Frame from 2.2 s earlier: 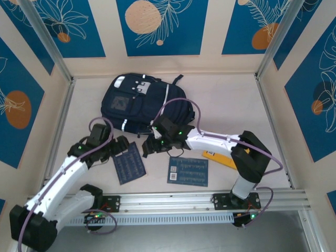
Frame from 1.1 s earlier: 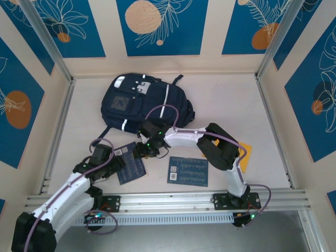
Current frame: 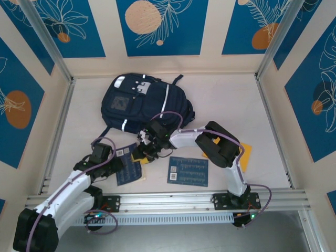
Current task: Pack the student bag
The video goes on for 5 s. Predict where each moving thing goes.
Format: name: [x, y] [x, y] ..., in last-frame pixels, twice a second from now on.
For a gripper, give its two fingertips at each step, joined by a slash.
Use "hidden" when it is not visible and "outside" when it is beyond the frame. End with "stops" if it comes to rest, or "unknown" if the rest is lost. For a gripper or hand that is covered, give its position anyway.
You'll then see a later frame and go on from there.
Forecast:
dark navy book: [129, 164] [138, 162] [153, 154] [155, 148] [155, 141] [151, 131] [148, 123] [151, 122] [153, 122] [156, 124] [160, 130]
robot's left gripper: [116, 169]/[122, 165] [123, 168]/[132, 163] [133, 161]/[143, 154] [146, 156]/[152, 153] [151, 150]/[151, 149] [144, 135]/[144, 135] [148, 130]/[149, 130] [151, 130]/[151, 130] [150, 129]/[150, 128] [144, 134]/[147, 129] [149, 135]/[149, 135]
robot's right gripper: [133, 161]/[138, 162] [142, 161]/[143, 161] [157, 154]/[158, 154] [159, 147]/[160, 148] [166, 142]/[170, 143] [177, 136]/[181, 140] [167, 134]/[170, 140] [163, 129]/[165, 134] [163, 123]/[163, 124] [170, 128]/[170, 128] [174, 136]/[174, 137]

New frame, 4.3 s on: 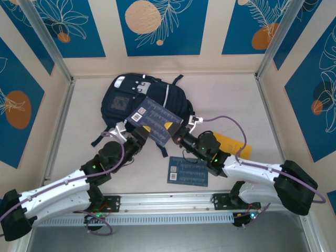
navy backpack: [146, 104] [146, 104] [146, 104] [146, 104] [146, 104] [146, 104] [146, 104] [146, 105] [145, 107] [144, 110] [143, 113]
dark navy book: [154, 121] [158, 128] [162, 134] [169, 139] [178, 143] [185, 146] [192, 150] [193, 151] [194, 152] [192, 150] [188, 144]
robot's left gripper: [146, 133]/[149, 128] [146, 137]/[148, 135] [150, 136]/[150, 135] [152, 137]/[152, 137] [147, 139]/[153, 137] [154, 134]/[169, 137] [158, 113]/[173, 114] [159, 104]/[172, 104] [165, 108]/[165, 108] [155, 103]/[155, 103] [153, 104]/[153, 104]
robot's right gripper: [166, 124]/[166, 125] [172, 136]/[172, 136] [177, 135]/[177, 137] [177, 134]/[178, 135] [189, 138]/[189, 139] [198, 149]/[199, 150] [203, 146]/[204, 147] [206, 149]/[207, 150] [206, 150]/[207, 151] [205, 144]/[206, 145] [202, 142]/[202, 143]

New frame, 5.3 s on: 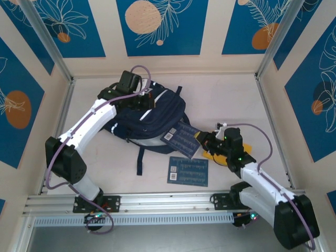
navy backpack: [143, 114] [143, 116] [143, 116] [143, 116] [144, 116] [144, 116] [144, 115] [144, 114] [143, 114] [142, 112] [138, 108]
dark navy book: [182, 139] [176, 131] [175, 131] [170, 130] [164, 128] [155, 119] [143, 108] [133, 103] hidden hidden hidden
robot's left gripper: [154, 105]/[154, 105] [158, 110]/[171, 114] [165, 119]/[172, 123] [162, 113]/[162, 113] [147, 101]/[147, 101] [147, 100]/[147, 100] [147, 97]/[147, 97] [149, 95]/[149, 95] [147, 94]/[147, 94] [161, 108]/[161, 108] [162, 109]/[167, 109]
robot's right gripper: [195, 135]/[196, 136] [188, 125]/[188, 126] [187, 125]/[187, 126] [186, 130]/[186, 131] [183, 139]/[184, 140] [168, 115]/[169, 116] [156, 105]/[157, 106] [141, 102]/[144, 106] [147, 103]/[154, 110] [179, 132]/[187, 134] [198, 155]/[211, 160]

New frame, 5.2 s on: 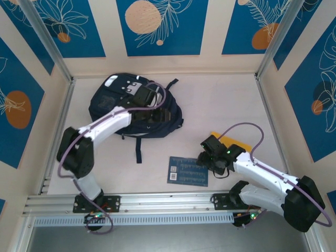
teal-blue book: [188, 171] [188, 171] [182, 171] [178, 169] [176, 167] [174, 165] [174, 165] [174, 165] [171, 163] [169, 160] [168, 155]
robot's left gripper: [158, 118]/[168, 118] [157, 158]/[169, 160] [162, 164]/[172, 166] [162, 165]/[171, 166] [155, 156]/[167, 161] [149, 155]/[163, 164] [150, 160]/[160, 163] [155, 162]/[161, 165] [152, 160]/[162, 164] [162, 162]/[171, 178] [168, 159]/[171, 168]
robot's right gripper: [201, 162]/[214, 167] [198, 168]/[209, 173] [191, 167]/[201, 171] [191, 168]/[196, 170] [193, 165]/[195, 166] [193, 162]/[197, 164] [192, 165]/[197, 168] [187, 165]/[192, 167] [188, 164]/[189, 164] [187, 160]/[187, 160] [185, 160]/[185, 160]

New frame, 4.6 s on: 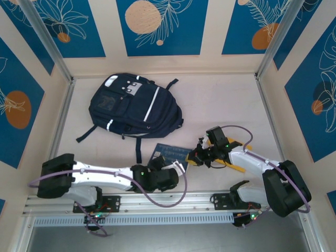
navy backpack: [135, 106] [135, 106] [135, 106] [135, 106] [135, 106] [135, 106] [135, 106] [135, 106] [135, 106] [135, 106] [140, 111]
teal-blue book: [169, 160] [167, 154] [162, 145] [152, 131] [151, 131] [153, 133] [171, 131] [193, 137] [203, 142] [205, 143] [199, 139]
robot's left gripper: [164, 160]/[172, 177] [169, 161]/[170, 165] [160, 147]/[161, 148] [145, 134]/[146, 134] [146, 134]/[146, 133] [149, 135]/[150, 135] [142, 136]/[151, 131] [150, 111]/[169, 117] [147, 99]/[164, 105] [159, 107]/[161, 107] [151, 95]/[151, 95]
robot's right gripper: [187, 160]/[187, 160] [185, 158]/[186, 159] [194, 141]/[200, 147] [182, 147]/[187, 150] [172, 138]/[176, 142] [168, 129]/[170, 132] [183, 127]/[183, 127] [206, 138]/[207, 139] [213, 140]/[214, 140] [214, 141]/[215, 142] [211, 139]/[212, 140]

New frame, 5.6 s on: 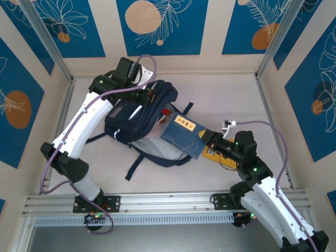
navy backpack: [149, 122] [150, 122] [151, 122] [151, 122] [150, 119] [146, 116] [137, 114] [131, 113] stops
teal-blue book: [184, 135] [172, 126] [161, 116] hidden hidden hidden hidden hidden hidden hidden hidden
yellow book: [227, 152] [227, 152] [227, 152] [227, 152] [227, 152] [227, 152] [227, 152] [227, 152] [223, 150] [213, 147] [207, 147]
robot's left gripper: [150, 97]/[150, 97] [151, 96]/[151, 96] [153, 96]/[153, 96] [154, 96]/[154, 96] [151, 92]/[151, 92] [140, 89]/[140, 89] [134, 89]/[134, 89] [149, 120]/[160, 120] [164, 149]/[174, 151] [163, 146]/[173, 148] [162, 147]/[172, 149]
robot's right gripper: [200, 133]/[200, 133] [191, 125]/[191, 126] [175, 113]/[175, 114] [155, 107]/[156, 108] [144, 102]/[151, 107] [156, 110]/[164, 114] [188, 122]/[198, 125] [227, 137]/[238, 148] [240, 144]/[248, 157] [221, 142]/[228, 153] [210, 147]/[220, 157]

